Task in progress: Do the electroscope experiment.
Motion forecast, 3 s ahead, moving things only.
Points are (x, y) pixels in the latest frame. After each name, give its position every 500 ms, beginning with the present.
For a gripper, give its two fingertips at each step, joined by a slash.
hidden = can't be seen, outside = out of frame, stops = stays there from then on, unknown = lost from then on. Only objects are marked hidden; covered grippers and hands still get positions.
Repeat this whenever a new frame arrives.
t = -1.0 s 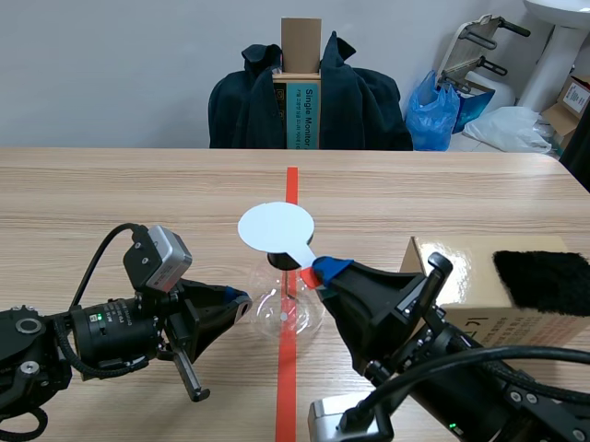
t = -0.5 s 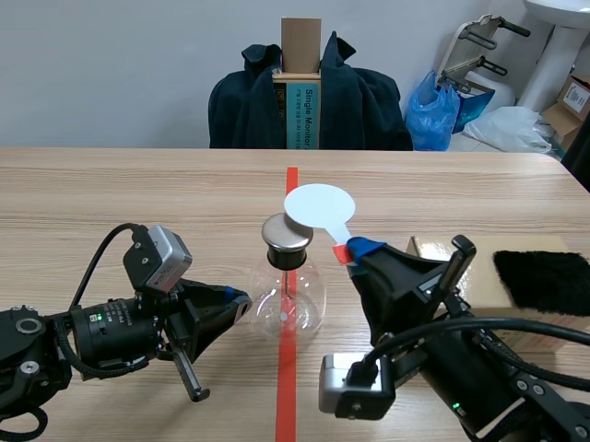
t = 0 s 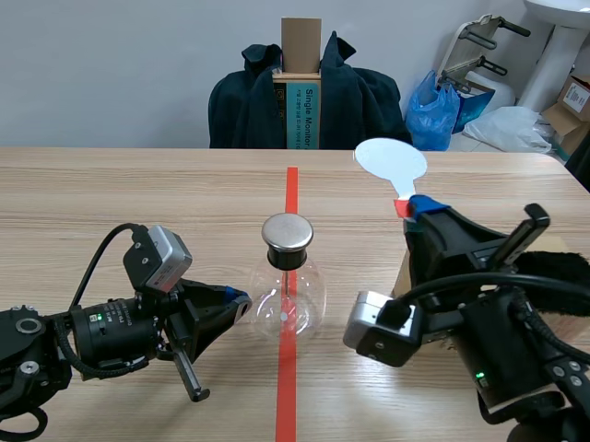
white paddle with red tape: (392, 169) (462, 203) (466, 247) (471, 291) (469, 293) (466, 294) (465, 296)
robot's left gripper: (244, 298)/(244, 298) (244, 299)/(244, 299) (244, 299)/(244, 299) (244, 299)/(244, 299) (244, 299)/(244, 299) (239, 299)/(239, 299) (146, 299)/(149, 305)
robot's right gripper: (415, 205)/(416, 204) (492, 259)/(493, 257) (512, 322)/(513, 321) (487, 338)/(487, 336) (484, 394)/(530, 325) outside (525, 145)/outside

